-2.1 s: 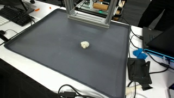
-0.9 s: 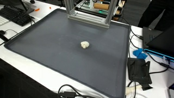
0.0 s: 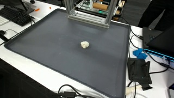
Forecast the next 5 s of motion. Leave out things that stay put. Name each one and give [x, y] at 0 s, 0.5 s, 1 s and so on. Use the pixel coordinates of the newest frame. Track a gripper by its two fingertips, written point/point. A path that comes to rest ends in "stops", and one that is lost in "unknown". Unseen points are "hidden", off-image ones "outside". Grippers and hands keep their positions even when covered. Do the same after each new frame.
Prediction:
wooden roller: [100, 4] [99, 1] [98, 1] [97, 9] [97, 17] [96, 23] [94, 30] [87, 36] [86, 39] [85, 40] [84, 41]
black robot gripper: outside outside outside outside outside outside [90, 12]/[103, 14] [84, 20]/[95, 23] [83, 23]/[94, 26] [83, 24]/[93, 27] [82, 25]/[92, 29]

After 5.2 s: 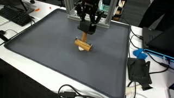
wooden roller: [84, 41] [85, 40] [86, 39] [86, 37] [88, 34] [88, 35] [87, 36] [85, 39] [82, 41] [81, 41] [84, 40]
black robot gripper: [82, 26]/[92, 29] [82, 24]/[93, 28] [83, 23]/[94, 27] [83, 21]/[94, 24] [85, 20]/[94, 23] [85, 20]/[94, 24] [85, 21]/[93, 25] [83, 23]/[92, 28] [82, 25]/[90, 29] [82, 25]/[88, 30] [84, 25]/[91, 29]

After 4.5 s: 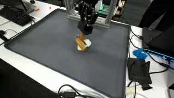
wooden roller: [81, 41] [84, 40] [86, 40] [89, 38] [91, 38] [90, 39] [85, 40] [82, 41] stops
black robot gripper: [82, 25]/[88, 30] [84, 25]/[90, 29] [86, 24]/[93, 29] [89, 23]/[97, 27] [91, 22]/[98, 27] [90, 23]/[95, 28] [86, 24]/[90, 29] [83, 24]/[86, 29] [82, 24]/[87, 29] [79, 24]/[87, 28] [78, 24]/[88, 27]

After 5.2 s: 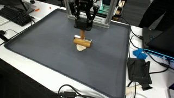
wooden roller: [82, 39] [85, 38] [85, 38] [86, 38] [87, 39] [88, 39] [89, 40] [90, 42] [89, 40] [87, 37] [85, 34]
black robot gripper: [78, 23]/[89, 26] [78, 22]/[92, 22] [80, 24]/[90, 22] [81, 25]/[91, 23] [82, 26]/[92, 23] [83, 26]/[93, 24] [84, 27]/[94, 24] [86, 28]/[95, 25] [84, 27]/[94, 24] [82, 24]/[92, 22] [80, 21]/[90, 20]

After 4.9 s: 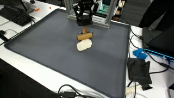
wooden roller: [85, 33] [84, 34] [84, 35] [84, 36] [82, 40] [81, 43] [81, 42] [83, 39] [85, 36] [85, 35] [84, 34]
black robot gripper: [80, 21]/[90, 20] [79, 21]/[90, 21] [78, 21]/[90, 22] [79, 21]/[90, 23] [79, 24]/[90, 26] [79, 26]/[89, 29] [80, 25]/[90, 29] [81, 23]/[91, 27] [83, 21]/[92, 24] [82, 20]/[91, 23] [80, 19]/[89, 22]

